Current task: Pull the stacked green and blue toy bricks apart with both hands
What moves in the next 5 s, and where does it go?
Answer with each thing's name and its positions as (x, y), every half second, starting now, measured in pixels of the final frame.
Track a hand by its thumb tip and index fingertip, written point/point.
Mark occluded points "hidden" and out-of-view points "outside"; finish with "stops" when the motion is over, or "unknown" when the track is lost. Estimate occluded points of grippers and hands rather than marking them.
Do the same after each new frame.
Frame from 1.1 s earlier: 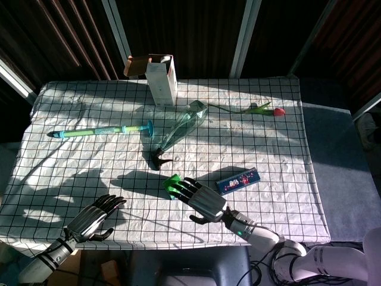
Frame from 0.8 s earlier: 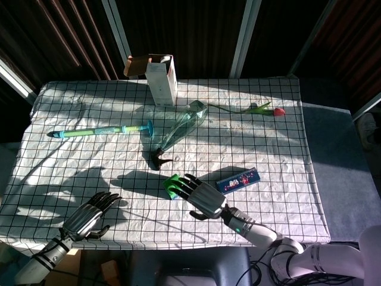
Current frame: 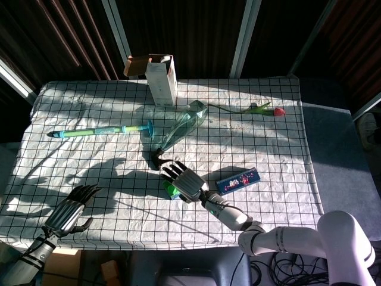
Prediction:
green toy brick: (173, 186) (173, 186) (173, 185) (167, 177) (151, 171) (132, 178) (131, 177) (136, 172) (161, 160) (194, 157) (205, 173)
blue toy brick: (174, 190) (174, 190) (174, 190) (165, 182) (141, 176) (121, 182) (120, 183) (118, 179) (114, 178) (108, 187) (108, 198)
left robot hand: (92, 218)/(101, 188) (91, 219)/(101, 189) (91, 219)/(100, 189) (97, 218)/(101, 185) (116, 209)/(116, 179) (131, 200)/(127, 167) (132, 196)/(128, 164) (127, 191)/(125, 165) (116, 191)/(116, 166) (105, 199)/(108, 175) (103, 208)/(108, 187)
right robot hand: (180, 196)/(161, 175) (175, 194)/(161, 179) (175, 194)/(162, 178) (170, 188)/(156, 171) (152, 184)/(139, 161) (134, 191)/(124, 167) (132, 190)/(123, 167) (138, 185)/(128, 161) (160, 173)/(150, 149) (193, 169)/(184, 147) (205, 183)/(195, 165)

